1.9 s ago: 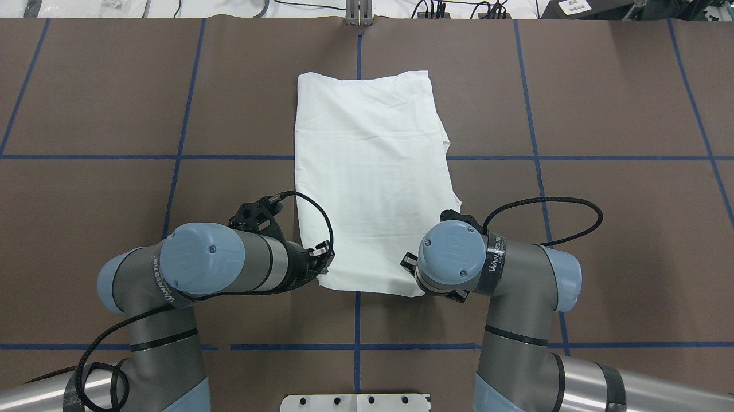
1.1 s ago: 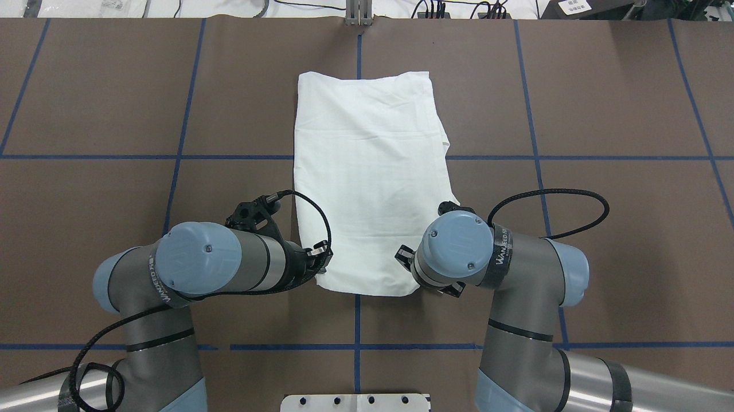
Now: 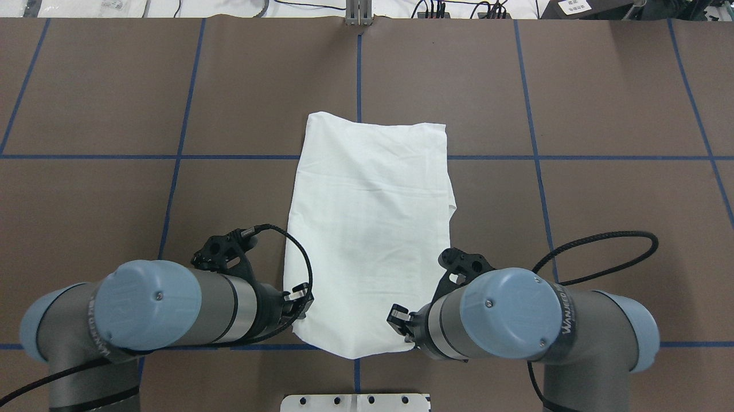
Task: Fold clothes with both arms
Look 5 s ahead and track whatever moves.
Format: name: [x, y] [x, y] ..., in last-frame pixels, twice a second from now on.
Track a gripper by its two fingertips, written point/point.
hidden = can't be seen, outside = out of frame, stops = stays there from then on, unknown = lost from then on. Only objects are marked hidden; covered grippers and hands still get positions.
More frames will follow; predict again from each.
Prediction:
white shirt: [370, 235] [364, 272] [367, 240] [367, 233] [367, 229] [367, 227] [367, 224] [366, 222] stops
robot's left gripper: [287, 343]/[289, 342] [308, 346]/[310, 345] [300, 267]/[302, 266] [310, 228]/[311, 227] [317, 189]/[318, 188] [313, 174]/[315, 173] [316, 171]/[317, 170] [305, 168]/[325, 154] [287, 164]/[323, 137] [261, 158]/[298, 134] [237, 162]/[276, 140]
robot's right gripper: [414, 361]/[418, 363] [411, 349]/[415, 351] [416, 271]/[420, 273] [427, 224]/[430, 227] [425, 200]/[428, 202] [426, 184]/[429, 186] [422, 177]/[425, 179] [417, 164]/[434, 178] [415, 160]/[451, 189] [404, 176]/[443, 198] [403, 185]/[441, 206]

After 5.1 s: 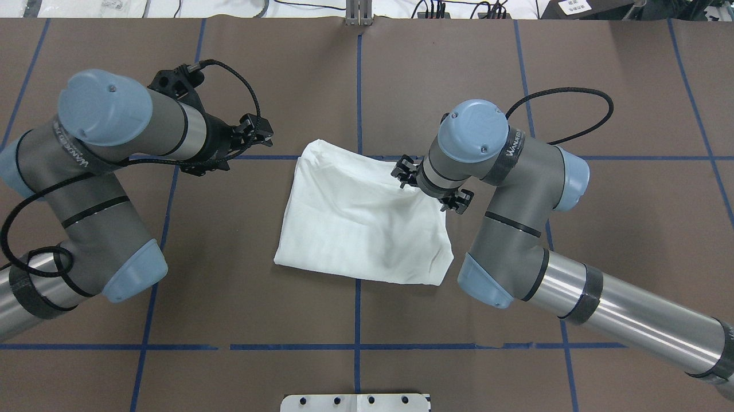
white shirt: [364, 219] [364, 219] [364, 219] [371, 214] [383, 207] [389, 205] stops
robot's left gripper: [230, 164]/[269, 142] [222, 166]/[262, 145] [223, 166]/[263, 146] [225, 167]/[265, 147] [227, 167]/[267, 146] [228, 166]/[269, 145] [204, 142]/[245, 123] [112, 112]/[157, 102] outside/[32, 107] outside outside
robot's right gripper: [405, 186]/[442, 207] [412, 190]/[437, 206] [420, 197]/[421, 198] [426, 185]/[427, 185] [446, 175]/[447, 176] [453, 171]/[459, 175] [478, 119]/[511, 135] [576, 79]/[622, 87] [699, 92]/outside outside outside

